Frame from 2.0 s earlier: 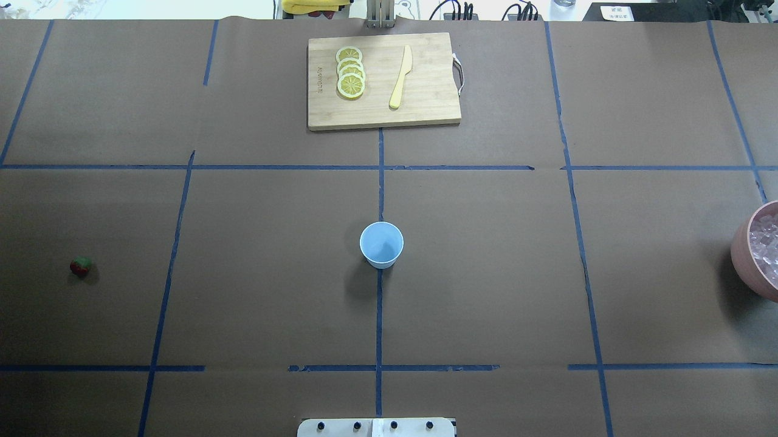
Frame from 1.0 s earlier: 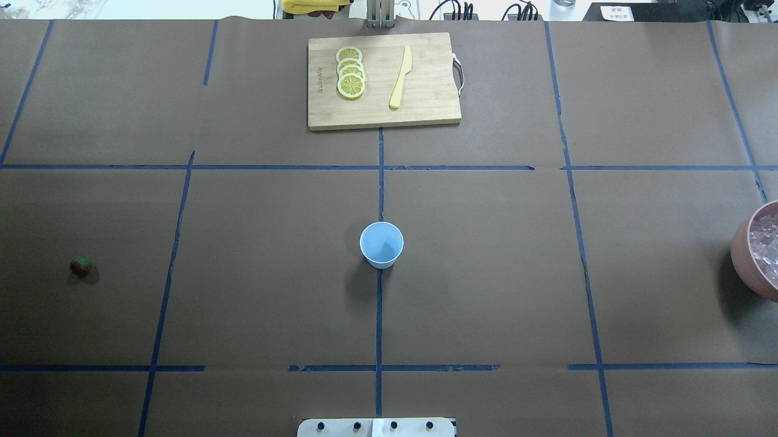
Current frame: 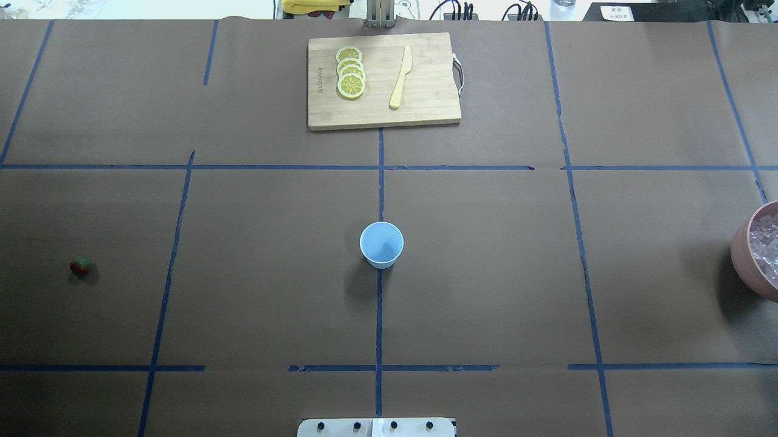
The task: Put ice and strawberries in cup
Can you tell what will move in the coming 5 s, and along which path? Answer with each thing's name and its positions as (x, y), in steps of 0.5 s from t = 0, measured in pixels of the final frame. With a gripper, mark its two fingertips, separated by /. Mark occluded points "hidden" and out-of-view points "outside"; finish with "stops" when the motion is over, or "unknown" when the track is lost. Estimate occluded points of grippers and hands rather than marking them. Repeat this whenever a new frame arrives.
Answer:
robot's right gripper: outside outside outside outside outside outside outside (747, 188)/(759, 187) (585, 205)/(597, 205) (433, 241)/(446, 242) (373, 255)/(385, 256)

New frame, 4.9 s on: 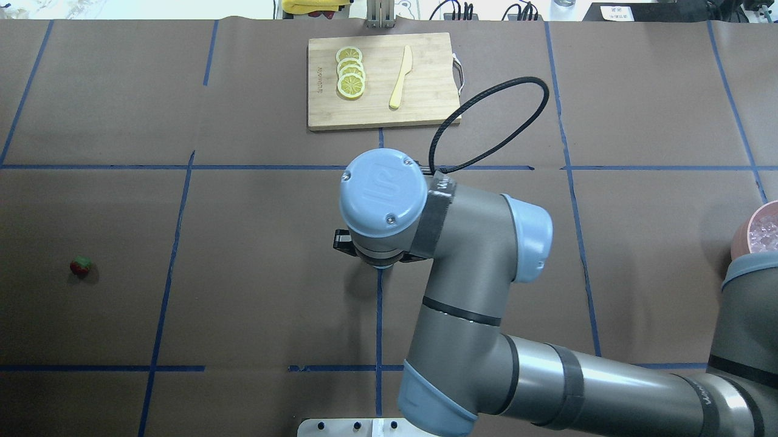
robot's right gripper: (377, 255)/(390, 256) (371, 247)/(383, 248) (375, 242)/(387, 243) (367, 247)/(398, 250) (375, 236)/(426, 240) (498, 209)/(548, 200) (663, 205)/(706, 183) (775, 232)/outside outside outside outside

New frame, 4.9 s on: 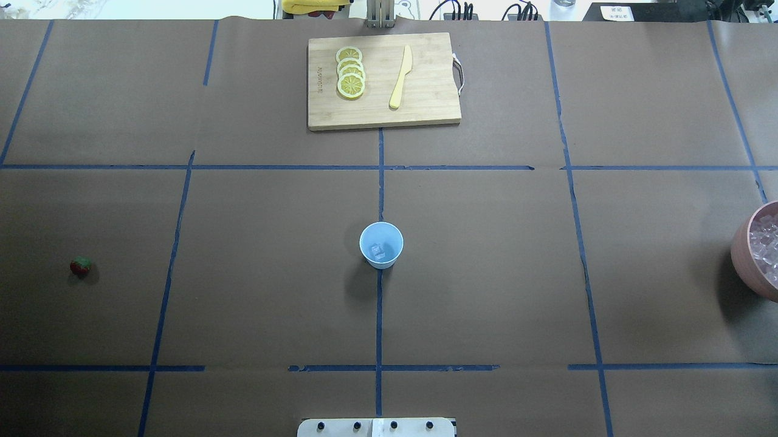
clear ice cube: hidden hidden hidden hidden hidden hidden hidden (766, 193) (653, 187) (518, 198) (410, 234)
robot's right gripper: outside outside outside outside outside outside outside outside (675, 159)/(687, 157) (508, 194)/(521, 194) (399, 230)/(412, 231)

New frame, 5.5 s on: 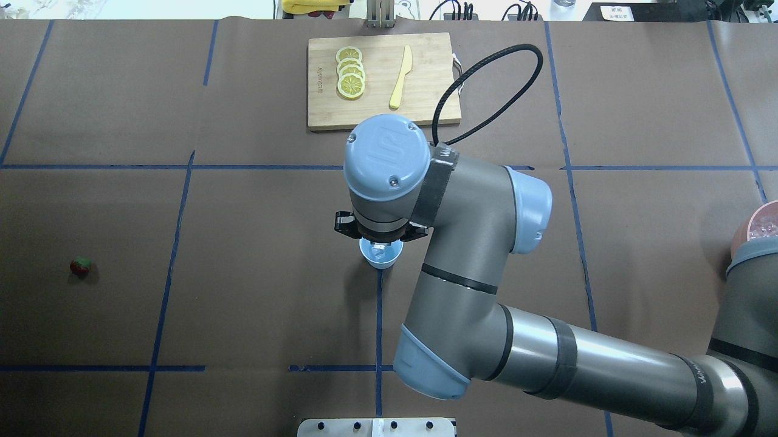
robot's right gripper: (376, 239)/(388, 240) (378, 242)/(390, 243) (363, 243)/(404, 244) (384, 222)/(436, 223) (503, 210)/(554, 200) (654, 212)/(701, 193) (775, 241)/outside outside outside outside outside

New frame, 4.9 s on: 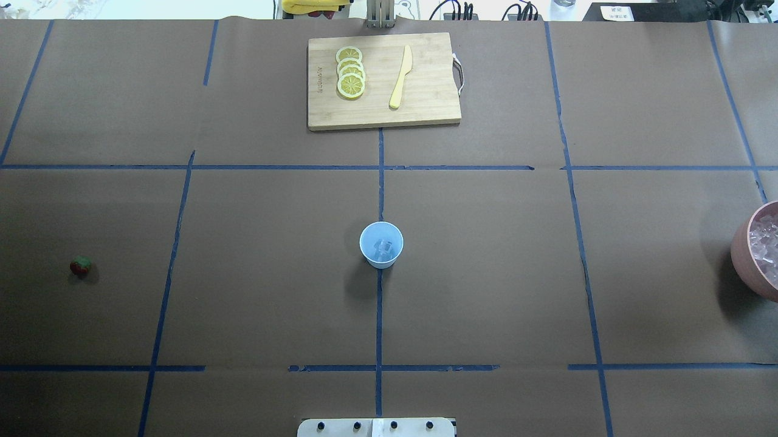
clear ice cube: hidden hidden hidden hidden hidden hidden (739, 166) (599, 175) hidden hidden hidden
robot's right gripper: outside outside outside outside outside outside (744, 178)/(754, 172) (587, 186)/(598, 181) (441, 205)/(453, 202) (375, 235)/(387, 232) (371, 249)/(383, 247)

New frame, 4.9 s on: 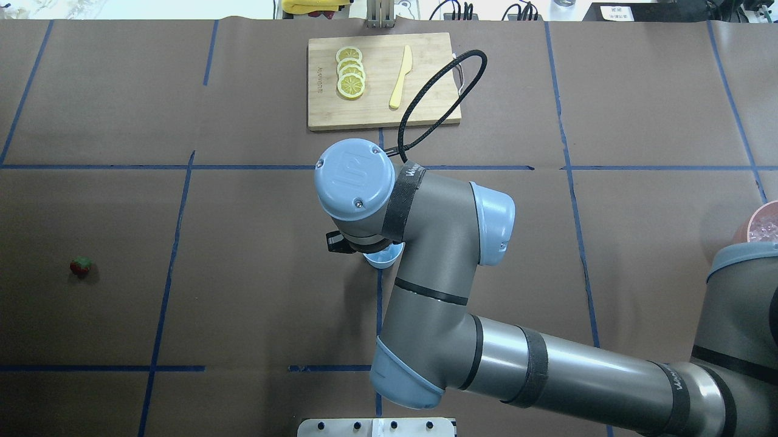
robot's left gripper: outside outside outside outside outside outside outside outside outside/(6, 228) (16, 257)/(63, 259) (36, 266)/(79, 270)
robot's right gripper: (371, 248)/(383, 246) (365, 250)/(389, 246) (355, 239)/(406, 230) (434, 184)/(485, 173) (589, 140)/(635, 121) (762, 151)/outside outside outside stops

